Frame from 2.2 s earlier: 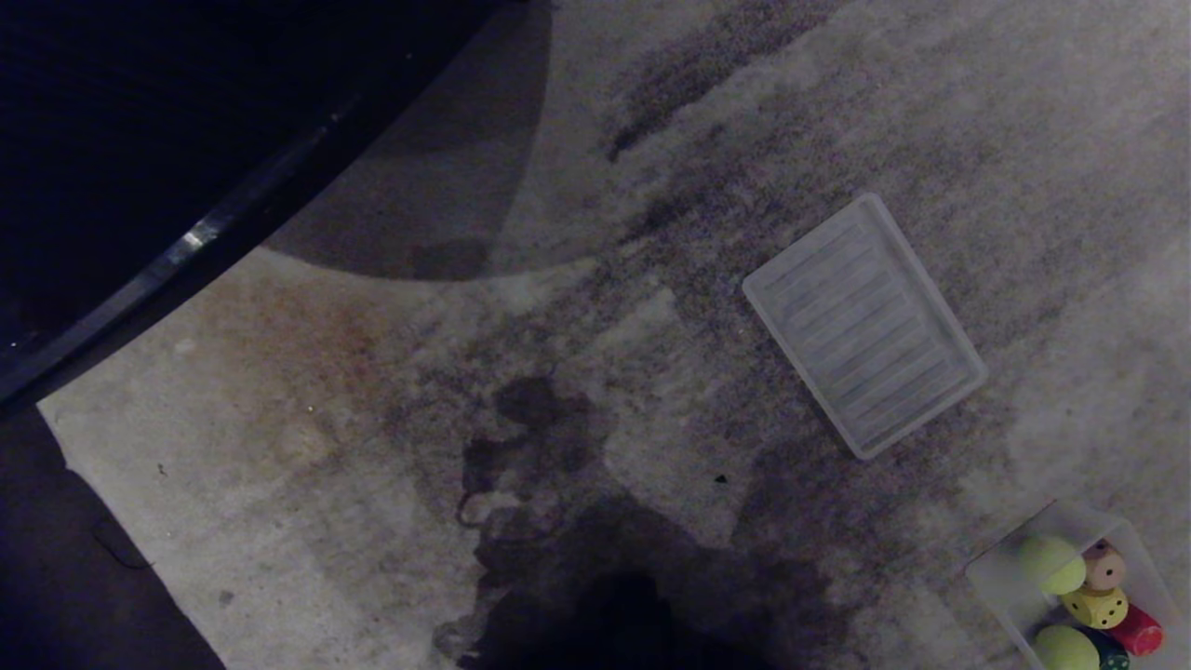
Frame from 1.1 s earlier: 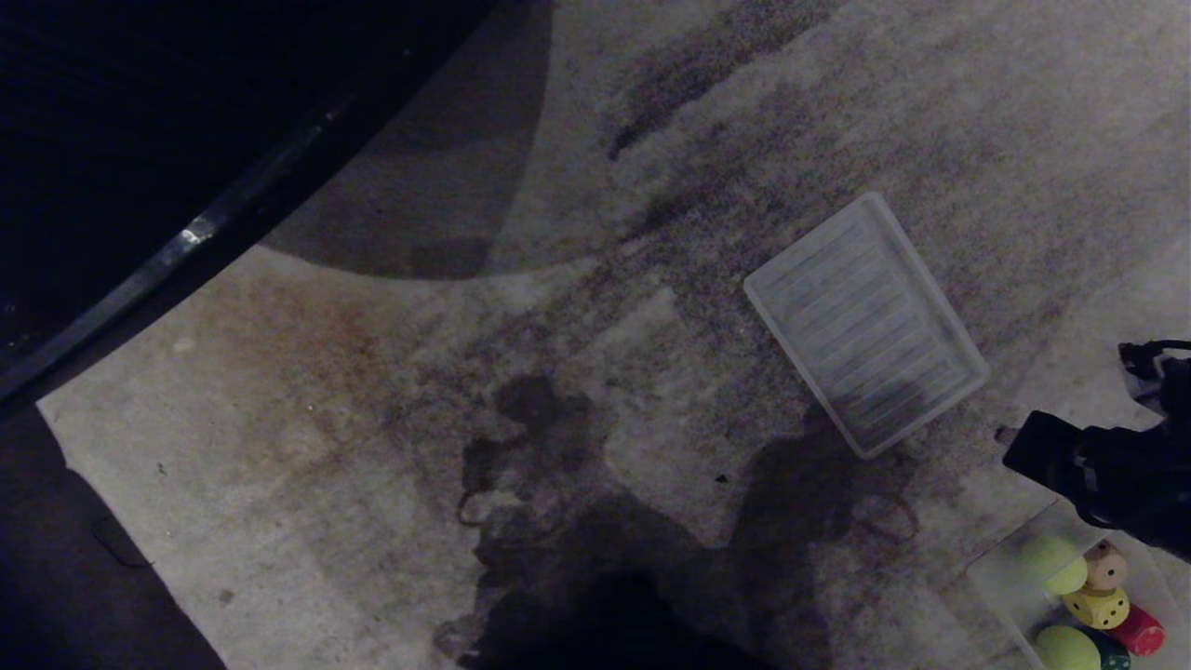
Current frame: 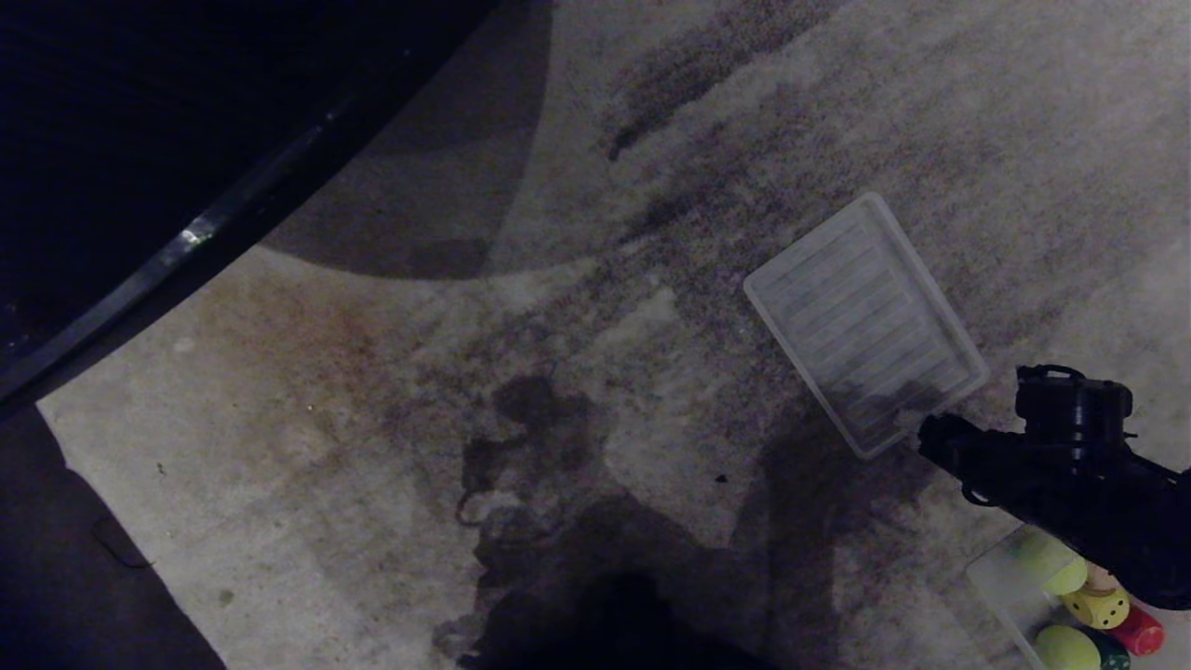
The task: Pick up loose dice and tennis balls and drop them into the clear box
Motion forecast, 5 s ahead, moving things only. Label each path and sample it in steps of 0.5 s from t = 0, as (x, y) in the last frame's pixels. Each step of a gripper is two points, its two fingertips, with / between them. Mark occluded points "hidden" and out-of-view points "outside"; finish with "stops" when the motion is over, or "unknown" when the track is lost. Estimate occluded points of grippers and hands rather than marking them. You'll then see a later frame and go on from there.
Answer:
translucent plastic box lid: (865, 324) (863, 326) (856, 337) (879, 363) (937, 453) (1003, 559) (1061, 650) (1065, 641) stops
robot's right gripper: (901, 423)/(967, 463) (904, 428)/(938, 449) (921, 435)/(925, 436) (981, 430)/(985, 432) (1109, 529)/(1114, 529) outside outside outside stops

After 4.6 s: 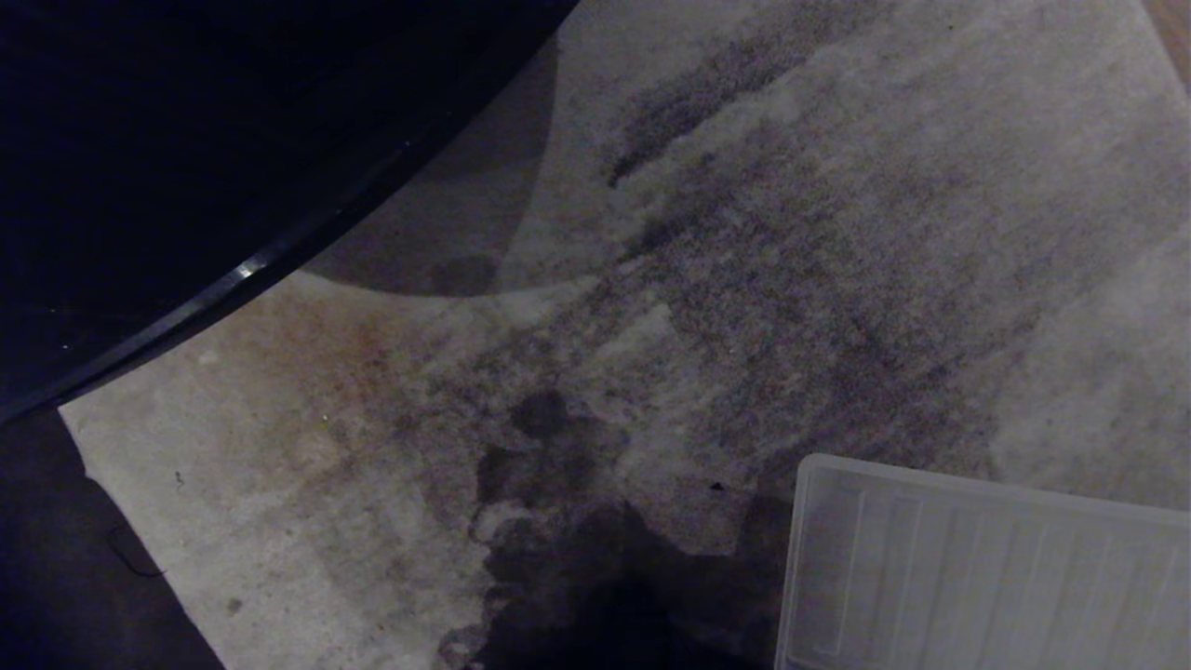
translucent plastic box lid: (1065, 636) (1065, 638) (1065, 640) (1065, 642) (1065, 644) (1065, 646) (1065, 649) (1065, 652) (1065, 656) stops

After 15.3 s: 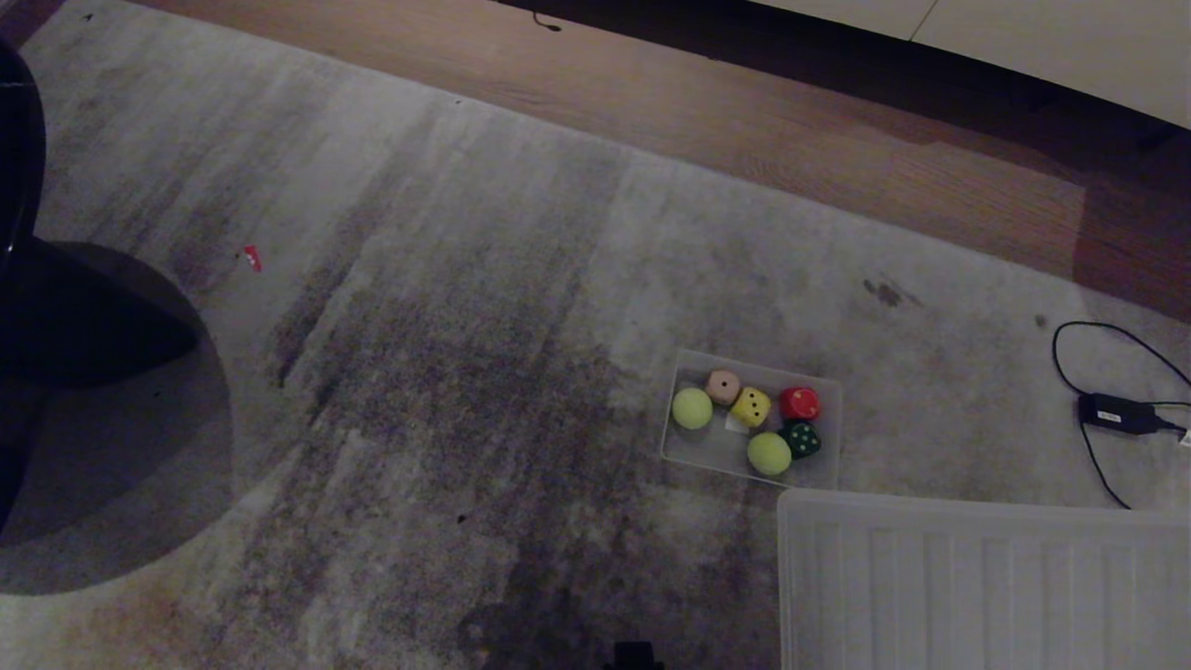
translucent plastic box lid: (1065, 655) (1065, 653) (1065, 651) (1063, 636) (1055, 554) (1010, 412) (905, 373) (802, 403) (799, 376) (804, 360) (804, 348)
robot's right gripper: outside outside outside outside outside outside (1041, 443)/(1045, 445) (917, 436)/(921, 437) (911, 406)/(915, 407) (907, 398)/(910, 399) (895, 394)/(898, 394)

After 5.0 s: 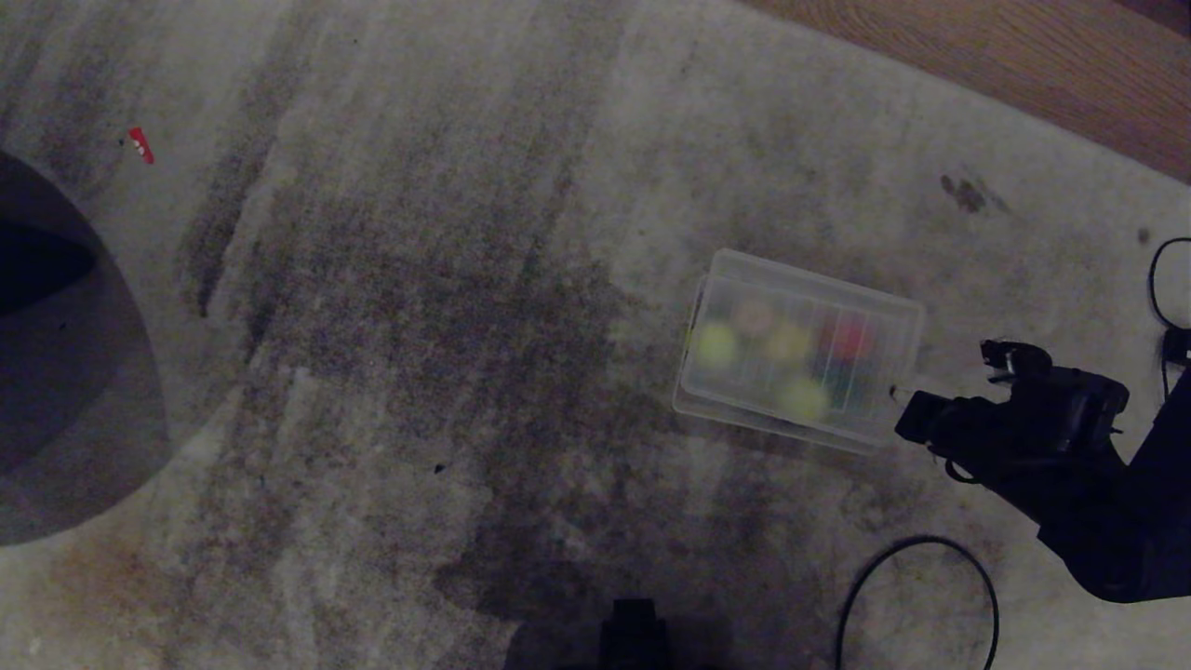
translucent plastic box lid: (804, 348) (790, 358) (783, 366) (779, 372) (780, 375) (787, 381) (789, 374) stops
robot's right gripper: (895, 394)/(898, 394) (878, 403)/(881, 403) (874, 409)/(877, 409) (874, 418)/(877, 419) (876, 421)/(878, 421) (887, 426)/(890, 427) (894, 421)/(897, 421) (889, 414)/(892, 415) (872, 407)/(896, 412) (868, 405)/(916, 415) (926, 416)/(961, 426)

